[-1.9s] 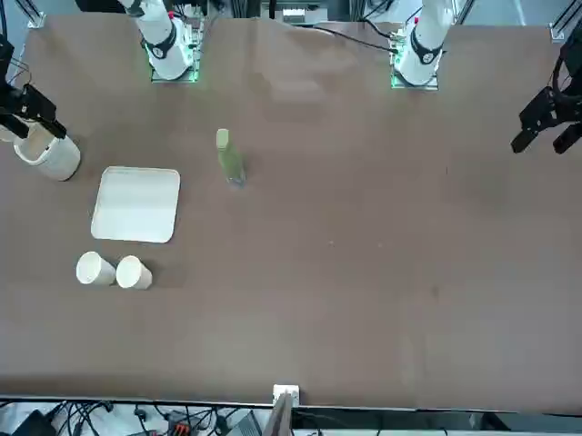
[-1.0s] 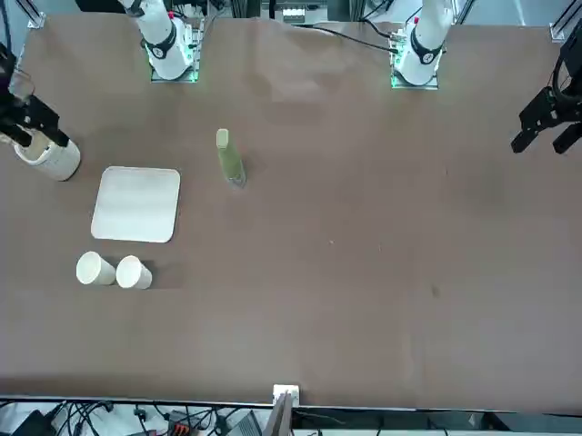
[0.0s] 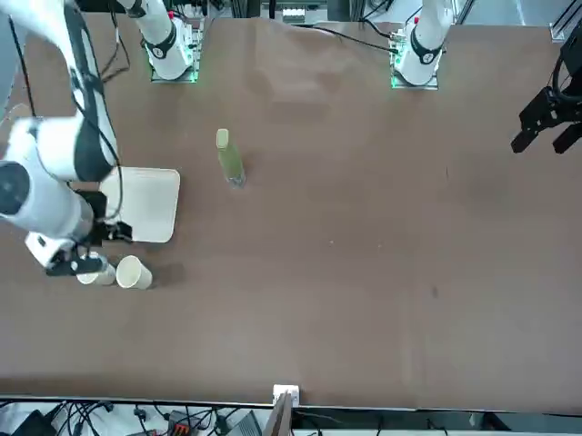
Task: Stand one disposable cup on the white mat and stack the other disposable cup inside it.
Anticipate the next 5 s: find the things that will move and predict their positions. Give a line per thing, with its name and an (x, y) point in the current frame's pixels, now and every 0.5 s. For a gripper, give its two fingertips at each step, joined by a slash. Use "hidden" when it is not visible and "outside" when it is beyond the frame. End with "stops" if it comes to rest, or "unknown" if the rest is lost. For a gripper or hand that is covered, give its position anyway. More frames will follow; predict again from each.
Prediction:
white disposable cup: (134, 272) (134, 272) (134, 272) (134, 273) (132, 276) (122, 263) (119, 237) (119, 209) (120, 202) (121, 198) (120, 196)
left gripper: (131, 239)/(98, 242) (147, 256)/(116, 259) (149, 272)/(121, 272) (147, 275)/(128, 274) (143, 276)/(134, 275) (132, 260)/(125, 260) (128, 235)/(122, 235) (128, 209)/(122, 208) (129, 201)/(123, 199) (130, 197)/(123, 196) (129, 196)/(123, 194)

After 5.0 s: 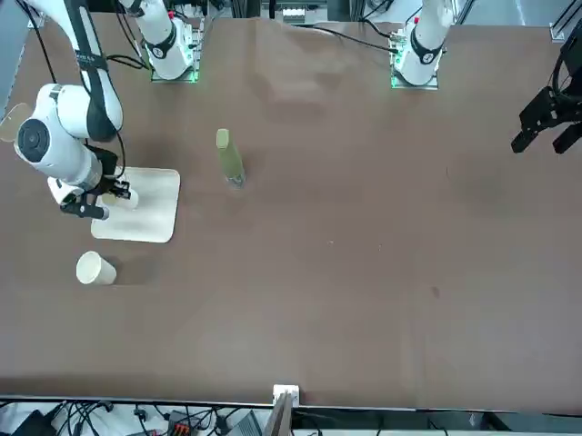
white disposable cup: (96, 269) (96, 269) (96, 269) (96, 269) (96, 269) (96, 269) (96, 269) (95, 271) (90, 268) (75, 244) (72, 221)
left gripper: (129, 196)/(123, 194) (131, 196)/(119, 194) (127, 197)/(105, 194) (109, 206)/(79, 203) (99, 235)/(69, 233) (106, 261)/(78, 259) (112, 270)/(85, 268) (113, 272)/(93, 271) (102, 269)/(96, 267) (87, 246)/(81, 244) (83, 223)/(77, 222)

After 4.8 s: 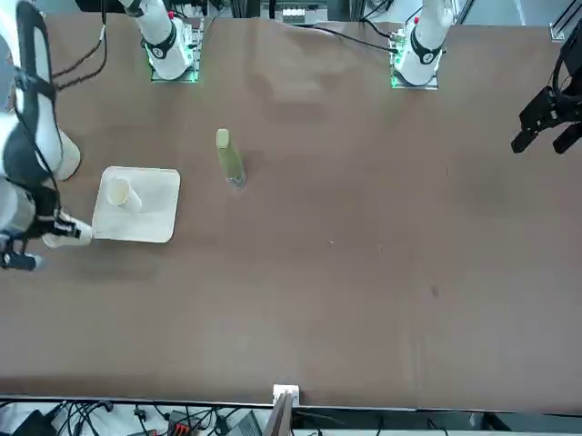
white disposable cup: (67, 233) (76, 210) (84, 188) (93, 182) (100, 184) (105, 187) (112, 190) (118, 193) stops
left gripper: (79, 234)/(73, 233) (88, 213)/(81, 211) (96, 191)/(90, 189) (105, 184)/(99, 182) (111, 186)/(105, 184) (116, 187)/(107, 186) (119, 189)/(107, 187) (123, 190)/(108, 189) (110, 181)/(88, 179) (91, 169)/(61, 166) (72, 156)/(34, 154)

